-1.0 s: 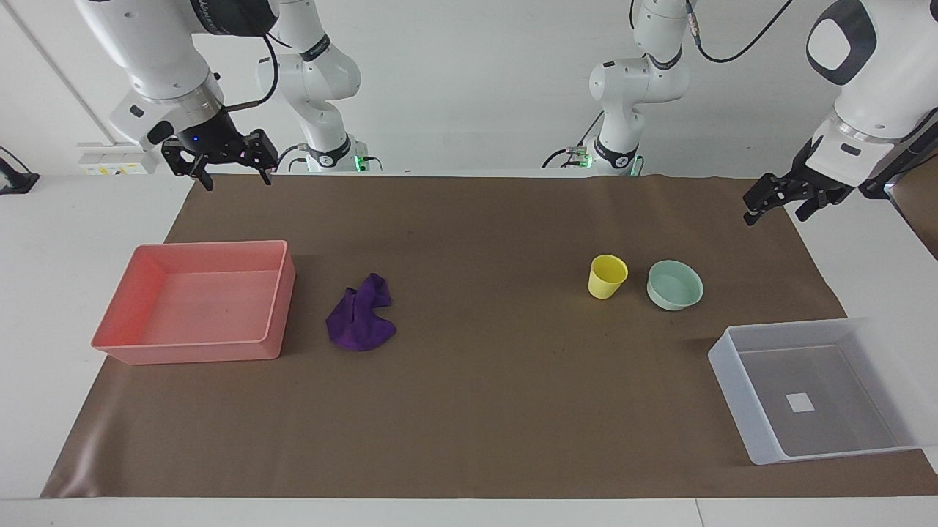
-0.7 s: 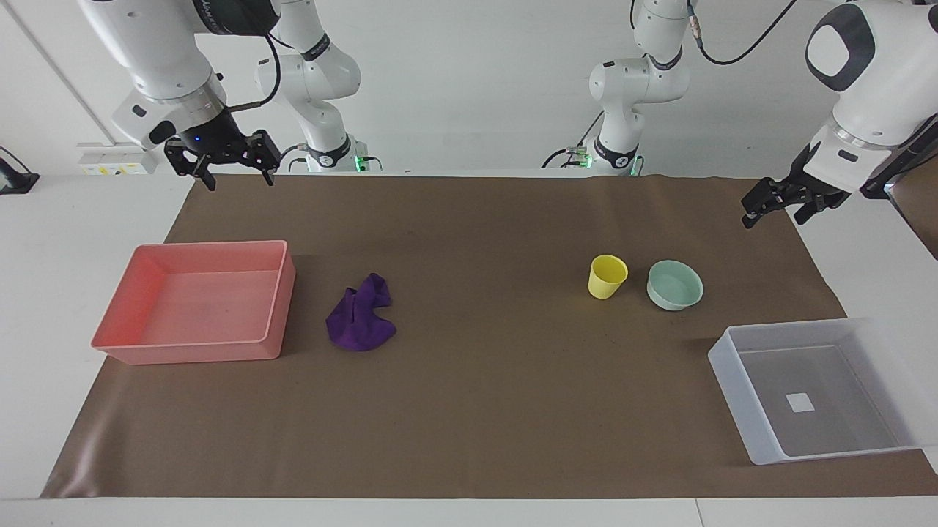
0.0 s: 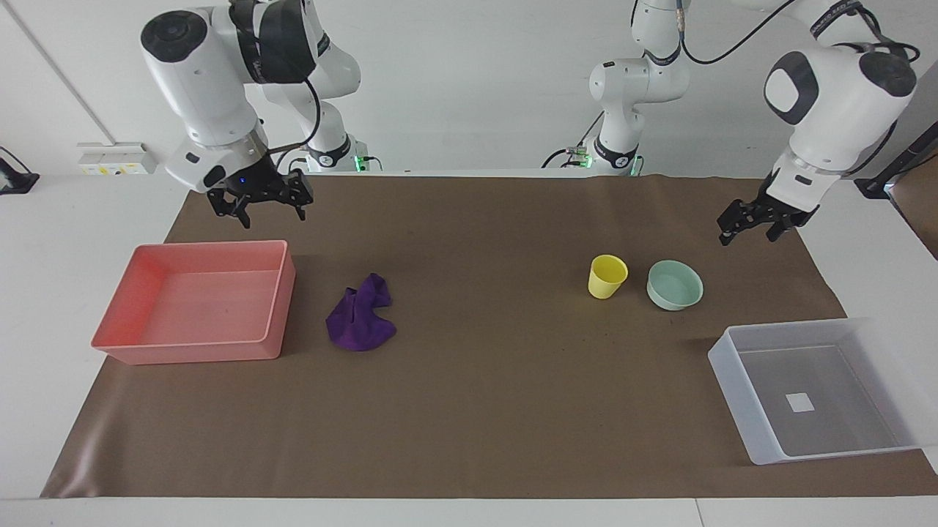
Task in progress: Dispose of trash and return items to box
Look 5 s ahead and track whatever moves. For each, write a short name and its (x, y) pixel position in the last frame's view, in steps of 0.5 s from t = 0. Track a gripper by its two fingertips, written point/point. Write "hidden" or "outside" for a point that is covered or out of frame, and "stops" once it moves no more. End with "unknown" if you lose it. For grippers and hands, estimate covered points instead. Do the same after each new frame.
purple cloth: (361, 315) (361, 315) (361, 315) (361, 315) (352, 299) (303, 267) (236, 264) (221, 289) (228, 302) stops
mint green bowl: (674, 285) (674, 285) (670, 282) (720, 273) (792, 356) (796, 395) (788, 400) stops
yellow cup: (607, 277) (607, 277) (607, 277) (607, 277) (607, 277) (607, 277) (607, 277) (607, 277) (607, 277) (636, 278) (703, 280)
robot's left gripper: (725, 243)/(769, 239) (674, 265)/(709, 260) (668, 278)/(681, 276) (722, 263)/(724, 263) (826, 353)/(827, 352) (808, 390)/(811, 388) (809, 384)/(835, 369) (713, 274)/(755, 267) (609, 271)/(645, 265) (619, 275)/(630, 273) (660, 272)/(661, 272)
robot's right gripper: (251, 225)/(301, 218) (293, 295)/(338, 286) (333, 320)/(372, 313) (349, 319)/(360, 317) (346, 304)/(351, 303) (291, 258)/(296, 257) (212, 260)/(217, 259) (212, 295)/(217, 294) (206, 300)/(228, 295) (191, 277)/(239, 268) (231, 227)/(281, 220)

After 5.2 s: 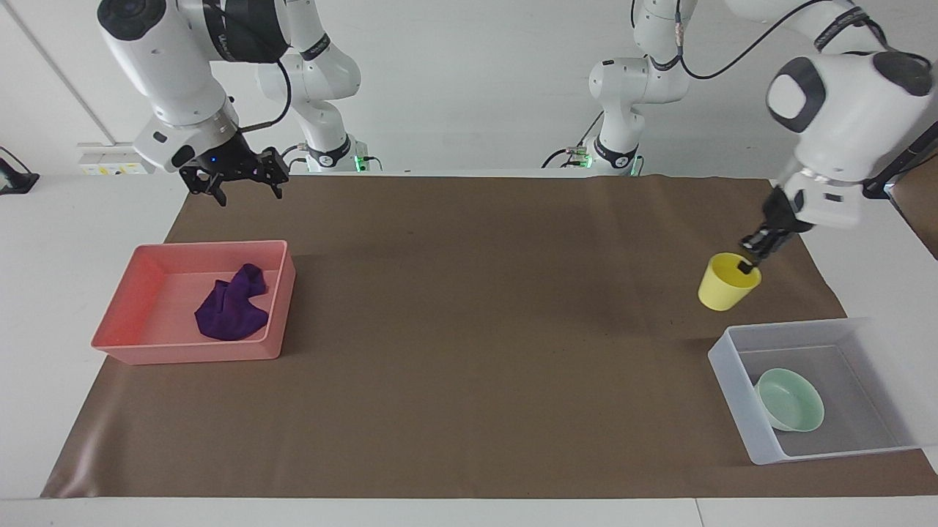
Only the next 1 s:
yellow cup: (728, 281) (819, 374) (799, 397)
robot's left gripper: (745, 270)/(746, 270) (832, 360)/(833, 359) (809, 383)/(815, 377)
robot's right gripper: (226, 202)/(277, 195) (229, 169)/(280, 160) (227, 170)/(279, 161)

